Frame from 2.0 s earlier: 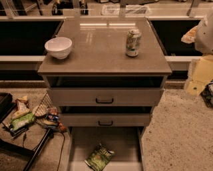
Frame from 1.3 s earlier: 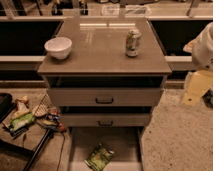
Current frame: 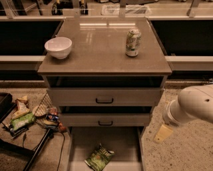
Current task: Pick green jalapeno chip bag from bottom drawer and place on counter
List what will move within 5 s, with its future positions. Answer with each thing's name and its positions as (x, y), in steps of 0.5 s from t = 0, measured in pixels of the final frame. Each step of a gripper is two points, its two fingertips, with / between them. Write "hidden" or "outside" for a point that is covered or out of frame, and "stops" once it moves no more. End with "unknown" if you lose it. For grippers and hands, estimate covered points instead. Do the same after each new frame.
robot gripper with tan fingers: (156, 142)/(166, 103) (155, 141)/(165, 102) (147, 150)/(156, 112) (135, 162)/(143, 126) (123, 170)/(131, 138) (120, 168)/(128, 137) (112, 163)/(119, 135) (104, 163)/(110, 138) (98, 167)/(104, 143) (98, 167)/(103, 148) (97, 163)/(100, 155)

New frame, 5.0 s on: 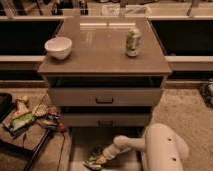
green jalapeno chip bag: (98, 158) (98, 163) (107, 159) (116, 150) (122, 135) (122, 123) (122, 111) (124, 105) (126, 99) (138, 78) (151, 47)
robot gripper with tan fingers: (97, 163)/(100, 155) (99, 166)/(100, 159) (108, 161)/(109, 153) (118, 150)/(119, 142) (126, 135)/(126, 126) (126, 123)/(127, 113) (127, 111)/(128, 100) (129, 105)/(130, 94) (131, 99)/(133, 88) (139, 78)/(141, 67) (147, 47)/(150, 36)

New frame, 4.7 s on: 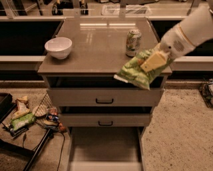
green jalapeno chip bag: (144, 68) (155, 36) (163, 14) (167, 2) hidden hidden hidden (113, 4) (105, 7) (103, 9) (101, 11)
robot gripper with tan fingers: (142, 68)/(145, 57) (149, 36)/(152, 26) outside outside outside outside outside outside (102, 3)/(102, 0) (100, 4)/(97, 1) (98, 6)/(93, 3)

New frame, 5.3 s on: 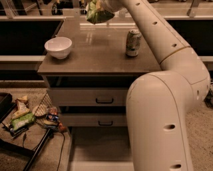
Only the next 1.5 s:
green jalapeno chip bag: (100, 12) (113, 23) (128, 31) (128, 31)
robot gripper with tan fingers: (97, 7)/(90, 3) (87, 6)/(85, 0) (82, 2)/(83, 0) outside

